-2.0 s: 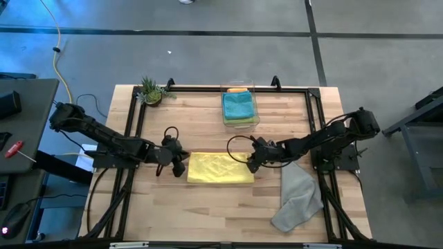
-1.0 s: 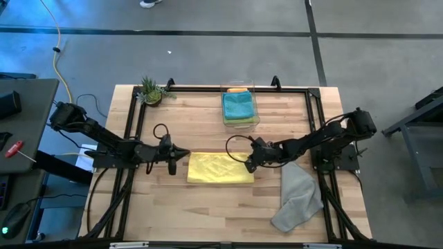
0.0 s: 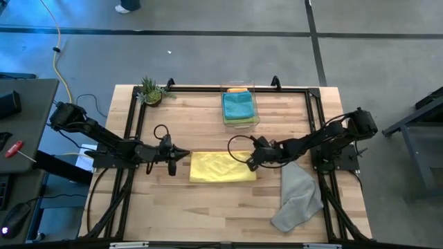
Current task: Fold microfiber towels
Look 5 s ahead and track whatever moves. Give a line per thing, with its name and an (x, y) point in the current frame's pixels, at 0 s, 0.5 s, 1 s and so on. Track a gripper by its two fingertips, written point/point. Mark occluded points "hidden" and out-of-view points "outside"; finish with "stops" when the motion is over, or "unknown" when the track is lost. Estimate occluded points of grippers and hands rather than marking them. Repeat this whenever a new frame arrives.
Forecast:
robot's left gripper: (190, 153)/(190, 153) (195, 156)/(195, 156) (193, 170)/(193, 170) (196, 179)/(196, 179) (197, 189)/(197, 189) (204, 201)/(204, 201) (196, 188)/(196, 188) (200, 166)/(200, 166) (196, 160)/(196, 160) (194, 166)/(194, 166) (193, 176)/(193, 176)
robot's right gripper: (251, 155)/(252, 154) (246, 167)/(248, 164) (241, 177)/(241, 177) (244, 166)/(244, 166) (248, 156)/(248, 156) (247, 148)/(247, 148) (242, 160)/(242, 160) (243, 175)/(243, 175) (246, 182)/(246, 182) (255, 187)/(255, 187) (255, 193)/(255, 193)

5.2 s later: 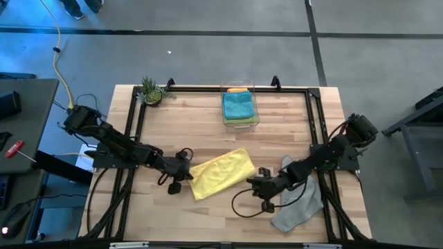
robot's right gripper: (253, 195)/(253, 195) (249, 192)/(249, 192) (250, 195)/(250, 195) (251, 193)/(251, 193) (248, 184)/(248, 184) (249, 182)/(249, 182) (247, 183)/(247, 183) (247, 184)/(247, 184) (246, 183)/(246, 183) (242, 174)/(242, 174) (248, 183)/(248, 183)

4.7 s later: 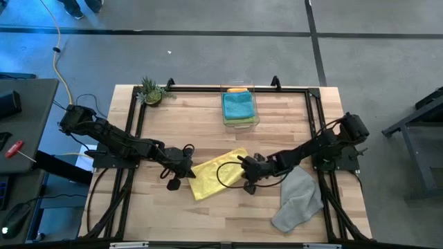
robot's left gripper: (195, 178)/(195, 178) (195, 178)/(195, 178) (195, 178)/(195, 178) (195, 177)/(195, 177) (190, 171)/(190, 171) (193, 180)/(193, 180) (197, 193)/(197, 193) (197, 184)/(197, 184) (193, 169)/(193, 169) (196, 179)/(196, 179) (196, 189)/(196, 189)
robot's right gripper: (242, 177)/(242, 177) (243, 176)/(243, 176) (239, 164)/(239, 164) (239, 157)/(239, 157) (245, 166)/(245, 166) (248, 177)/(248, 177) (238, 170)/(238, 170) (238, 169)/(238, 169) (242, 171)/(242, 171) (249, 168)/(249, 168) (251, 156)/(251, 156)

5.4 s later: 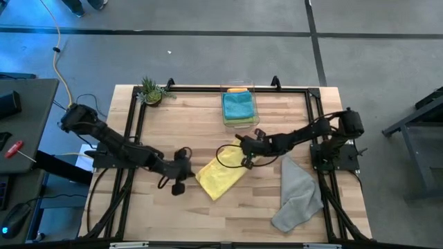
yellow microfiber towel: (227, 169) (229, 171) (232, 175) (233, 180) (231, 183) (231, 183) (231, 183) (230, 181) stops
robot's left gripper: (195, 177)/(195, 177) (200, 180)/(200, 180) (207, 197)/(207, 197) (218, 211)/(218, 211) (206, 217)/(206, 217) (204, 216)/(204, 216) (205, 214)/(205, 214) (205, 208)/(204, 211) (208, 204)/(204, 214) (213, 199)/(210, 211) (216, 202)/(209, 211)
robot's right gripper: (244, 148)/(244, 148) (240, 161)/(240, 161) (238, 185)/(238, 183) (246, 206)/(246, 198) (247, 224)/(245, 211) (241, 222)/(239, 215) (240, 216)/(240, 215) (239, 213)/(239, 213) (234, 209)/(234, 209) (231, 206)/(231, 206) (231, 206)/(231, 206)

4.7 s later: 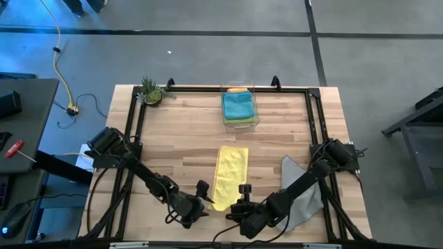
yellow microfiber towel: (230, 179) (230, 179) (230, 179) (228, 181) (226, 186) (225, 188) (226, 189) (226, 190) (225, 191) (225, 188) (224, 180)
robot's left gripper: (214, 203)/(210, 214) (214, 204)/(208, 213) (214, 201)/(210, 205) (210, 202)/(210, 202) (210, 209)/(210, 209) (213, 212)/(213, 212) (216, 214)/(216, 214) (214, 215)/(214, 216) (201, 208)/(198, 217) (201, 206)/(198, 215) (191, 197)/(191, 197)
robot's right gripper: (231, 206)/(231, 206) (231, 207)/(231, 207) (231, 207)/(231, 207) (233, 209)/(233, 207) (235, 223)/(235, 209) (239, 227)/(239, 213) (238, 219)/(238, 210) (237, 215)/(237, 215) (233, 216)/(233, 216) (230, 208)/(230, 208) (229, 187)/(229, 187)

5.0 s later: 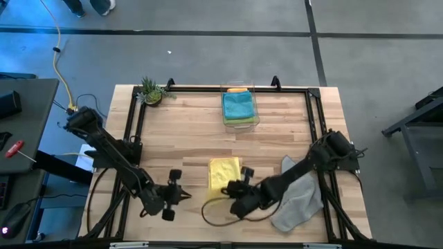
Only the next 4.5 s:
robot's left gripper: (191, 197)/(191, 197) (189, 184)/(189, 184) (192, 179)/(192, 180) (202, 170)/(203, 174) (215, 165)/(211, 174) (218, 170)/(214, 178) (218, 166)/(214, 173) (220, 169)/(214, 177) (217, 173)/(212, 179) (212, 171)/(212, 172)
robot's right gripper: (229, 187)/(229, 187) (232, 168)/(232, 168) (231, 166)/(231, 166) (229, 165)/(229, 165) (227, 168)/(227, 168) (226, 168)/(226, 168) (227, 167)/(227, 167) (226, 169)/(226, 169) (227, 169)/(227, 169) (230, 166)/(230, 166)

